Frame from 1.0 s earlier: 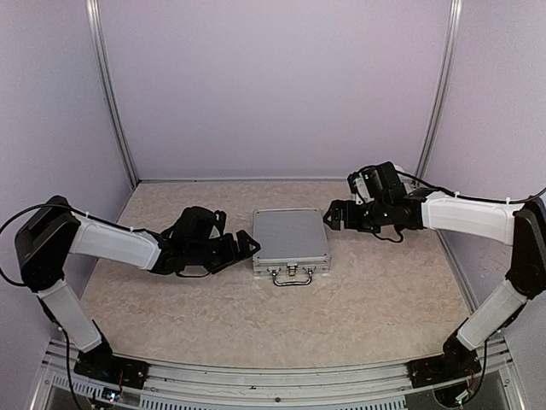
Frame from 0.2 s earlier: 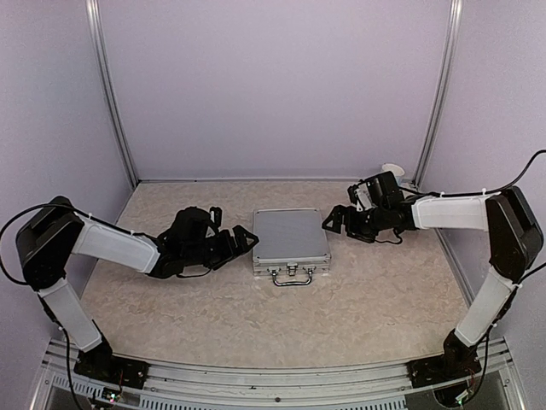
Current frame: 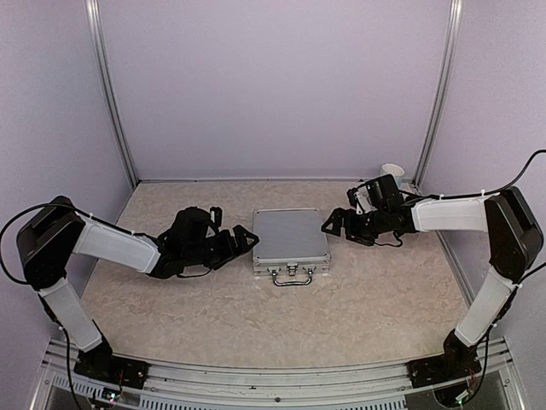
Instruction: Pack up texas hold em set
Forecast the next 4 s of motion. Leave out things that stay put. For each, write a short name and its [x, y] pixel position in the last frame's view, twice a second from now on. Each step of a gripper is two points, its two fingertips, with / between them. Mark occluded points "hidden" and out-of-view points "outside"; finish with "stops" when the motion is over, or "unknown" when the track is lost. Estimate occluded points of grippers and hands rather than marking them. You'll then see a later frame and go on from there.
robot's left gripper: [235, 252]/[257, 239] [231, 253]/[253, 240] [236, 251]/[257, 238] [244, 253]/[264, 240] [230, 251]/[254, 239] [179, 223]/[210, 216] [149, 216]/[180, 208] [141, 215]/[172, 210] [128, 209]/[160, 203]
robot's right gripper: [323, 228]/[347, 236] [322, 227]/[345, 237] [317, 232]/[339, 242] [311, 234]/[332, 243] [328, 232]/[355, 235] [363, 230]/[392, 225] [371, 227]/[403, 221] [378, 211]/[410, 207] [386, 209]/[418, 206]

